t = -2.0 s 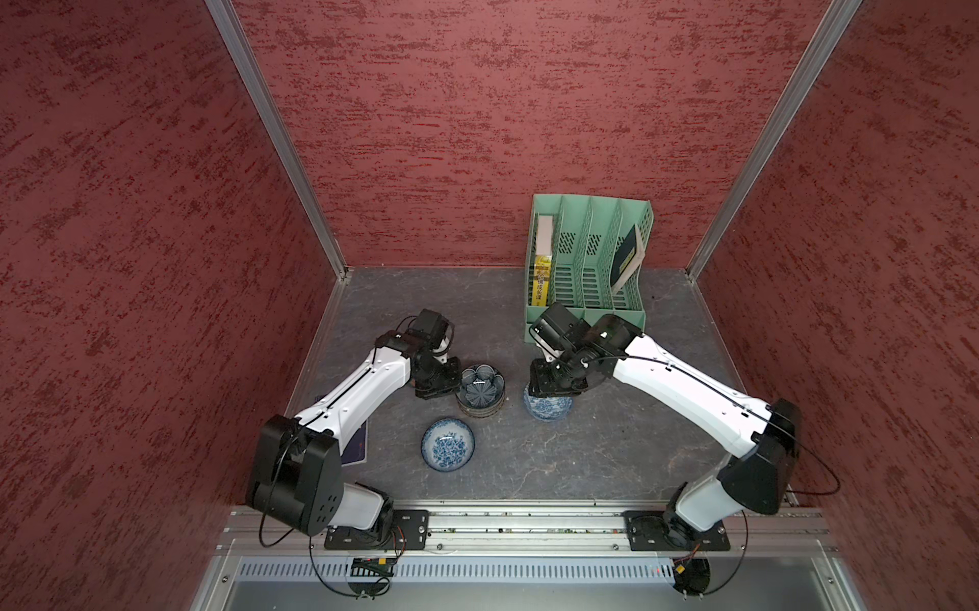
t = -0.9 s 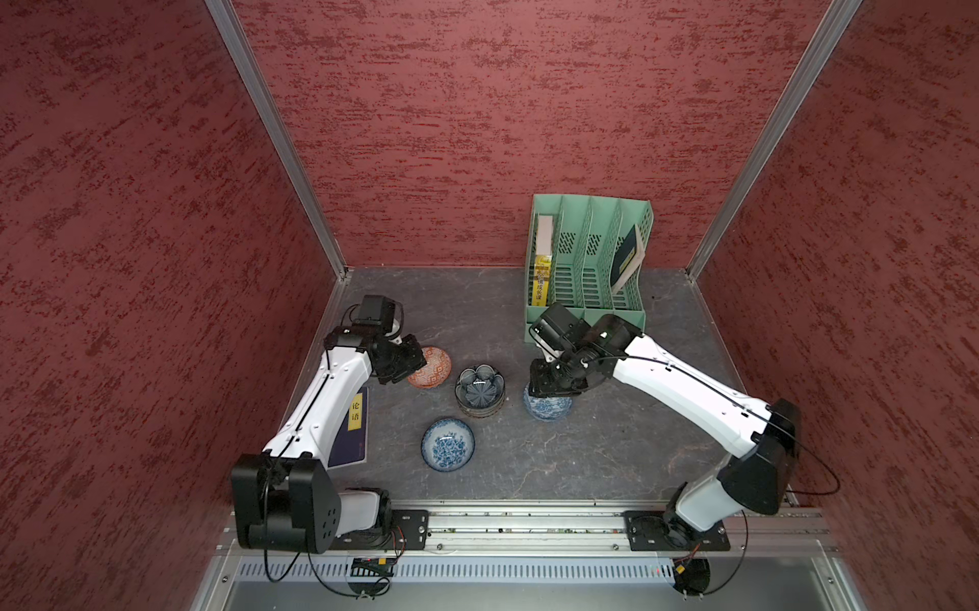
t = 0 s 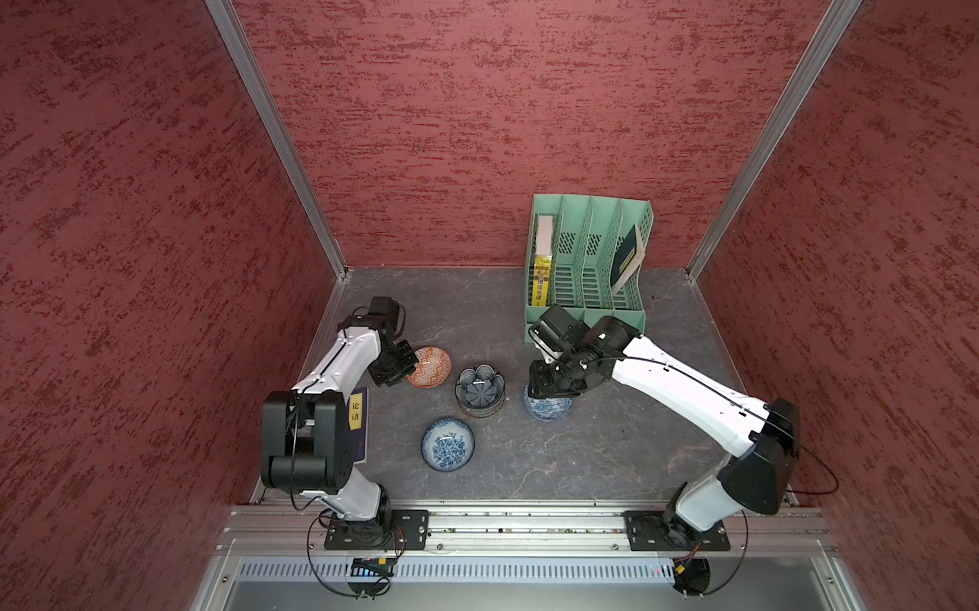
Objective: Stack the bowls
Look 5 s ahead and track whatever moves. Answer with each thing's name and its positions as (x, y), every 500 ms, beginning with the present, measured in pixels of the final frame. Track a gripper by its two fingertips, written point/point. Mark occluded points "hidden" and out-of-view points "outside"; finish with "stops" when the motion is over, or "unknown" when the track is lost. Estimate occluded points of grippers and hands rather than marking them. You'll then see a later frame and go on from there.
orange patterned bowl: (428, 367) (428, 367) (429, 366) (430, 366) (436, 364) (461, 360) (486, 356) (507, 354) (512, 359) (517, 364) (521, 367)
robot's left gripper: (400, 380)/(409, 374) (404, 379)/(411, 374) (405, 379)/(411, 375) (408, 379)/(412, 376) (411, 376)/(412, 375) (405, 354)/(407, 352) (439, 335)/(441, 334) (486, 357)/(488, 357) (494, 365)/(496, 365) stops
robot's right gripper: (529, 393)/(548, 392) (530, 396)/(549, 395) (533, 398)/(551, 397) (533, 397)/(551, 397) (533, 397)/(552, 396) (532, 395)/(551, 394) (527, 379)/(547, 378) (544, 362)/(563, 362) (544, 364)/(561, 364) stops

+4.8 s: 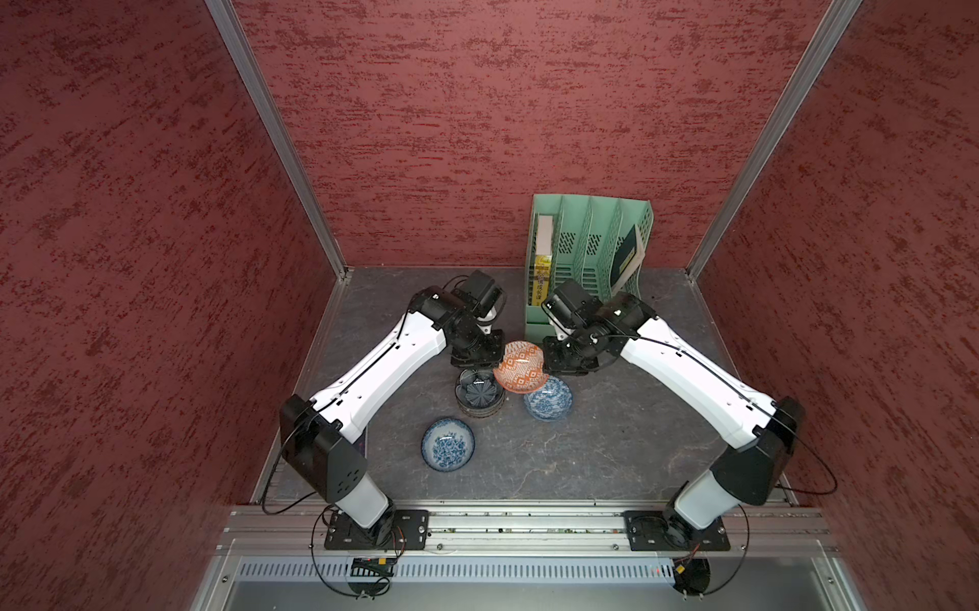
orange patterned bowl: (520, 367) (522, 368) (523, 368) (527, 372) (533, 376) (538, 382) (542, 390) stops
robot's left gripper: (495, 366)/(497, 366) (497, 367)/(499, 367) (498, 369)/(500, 368) (479, 360)/(509, 356) (436, 373)/(464, 363) (424, 387)/(451, 374) (422, 392)/(448, 379) stops
robot's right gripper: (545, 369)/(558, 369) (546, 371)/(554, 371) (547, 370)/(549, 370) (550, 372)/(553, 372) (558, 374)/(560, 375) (561, 384)/(564, 384) (564, 392)/(566, 393) stops

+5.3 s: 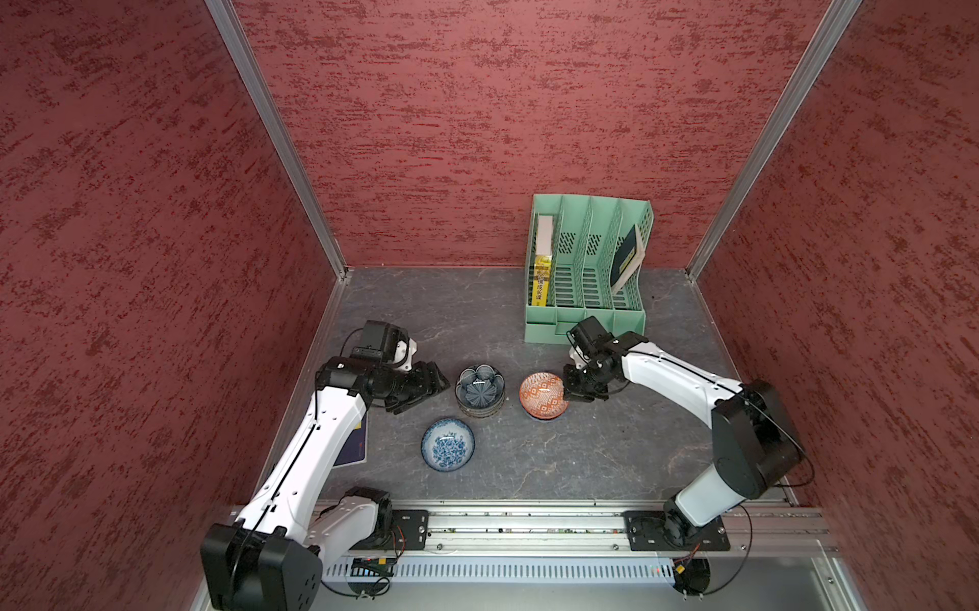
robot's left gripper: (423, 398)/(448, 385) (423, 399)/(449, 386) (423, 399)/(448, 386) (423, 399)/(448, 386) (423, 399)/(448, 386) (422, 403)/(448, 390) (423, 407)/(449, 392) (416, 445)/(441, 429) (420, 463)/(438, 452) (424, 463)/(436, 456) (427, 462)/(432, 459)
robot's right gripper: (565, 397)/(567, 398) (561, 397)/(567, 398) (561, 397)/(569, 398) (565, 398)/(568, 398) (566, 398)/(568, 398) (563, 399)/(565, 399) (558, 398)/(570, 401) (562, 365)/(580, 368) (566, 366)/(584, 369) stops

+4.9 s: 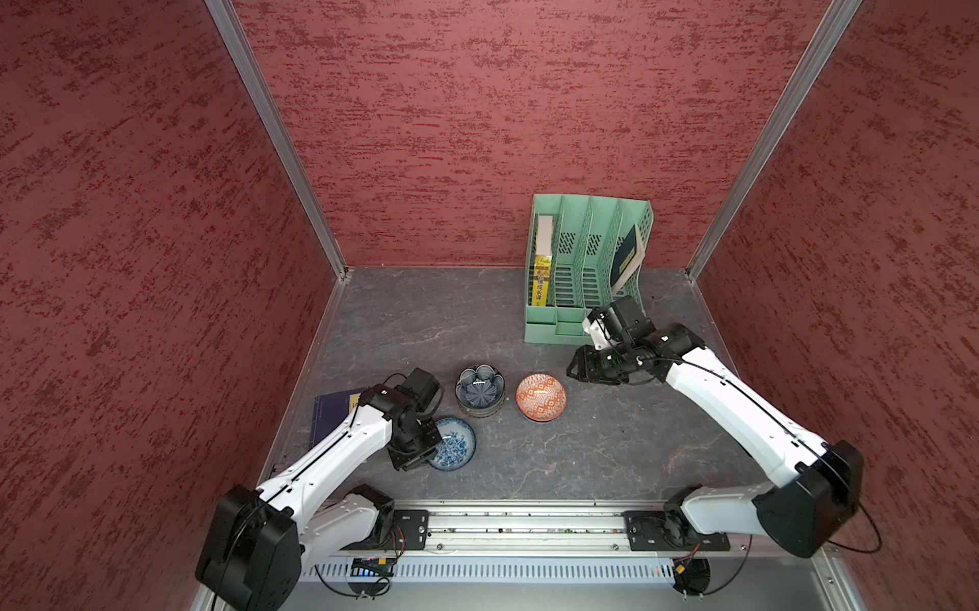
blue and white floral bowl: (450, 443) (451, 443) (454, 443) (452, 444) (469, 423) (494, 395) (509, 387) (525, 379) (534, 375) (536, 378) (538, 383)
robot's left gripper: (427, 462)/(433, 459) (427, 462)/(432, 459) (430, 459)/(432, 458) (425, 463)/(427, 462) (437, 439)/(439, 438) (474, 390)/(476, 390) (490, 378)/(491, 378) (500, 379)/(501, 379) (508, 378)/(510, 377) (510, 379)/(512, 379) (459, 365)/(492, 355)
robot's right gripper: (568, 373)/(584, 375) (567, 373)/(584, 375) (568, 373)/(584, 375) (565, 376)/(580, 378) (561, 375)/(576, 377) (573, 361)/(590, 364) (581, 366)/(597, 367) (570, 370)/(586, 372) (558, 374)/(569, 375) (559, 378)/(561, 378) (558, 381)/(560, 381)

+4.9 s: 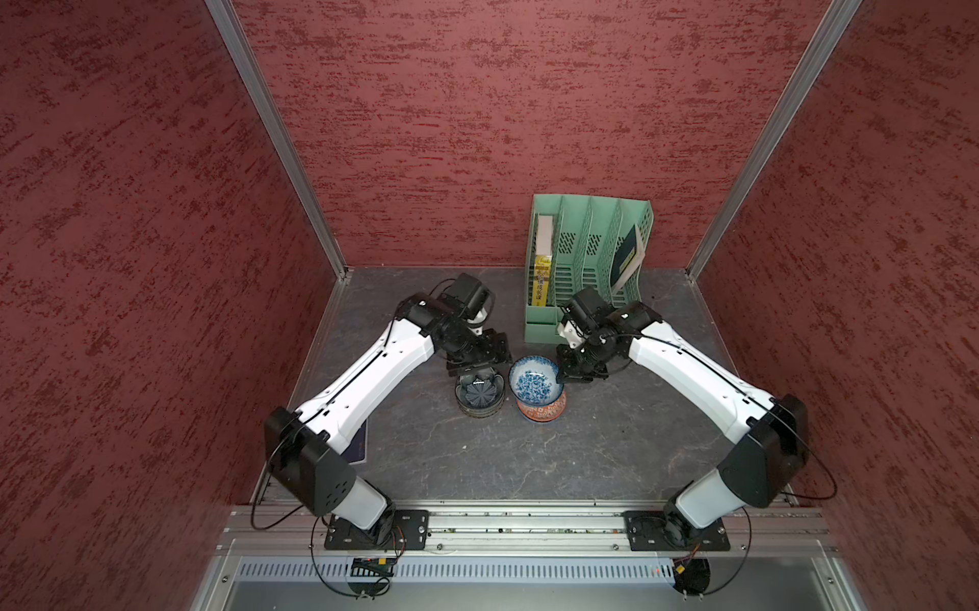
robot's left gripper: (476, 370)/(510, 362) (424, 379)/(454, 362) (418, 391)/(448, 373) (418, 394)/(448, 376) (418, 396)/(448, 378) (417, 398)/(447, 380) (418, 399)/(448, 382) (414, 396)/(445, 378) (363, 369)/(402, 353) (376, 351)/(411, 344) (384, 342)/(419, 339)
robot's right gripper: (558, 380)/(560, 380) (563, 384)/(565, 384) (562, 386)/(564, 386) (562, 390)/(564, 391) (563, 391)/(565, 392) (564, 396)/(566, 396) (563, 397)/(566, 397) (554, 394)/(572, 397) (617, 332)/(659, 340) (652, 354)/(689, 368) (630, 343)/(666, 348)

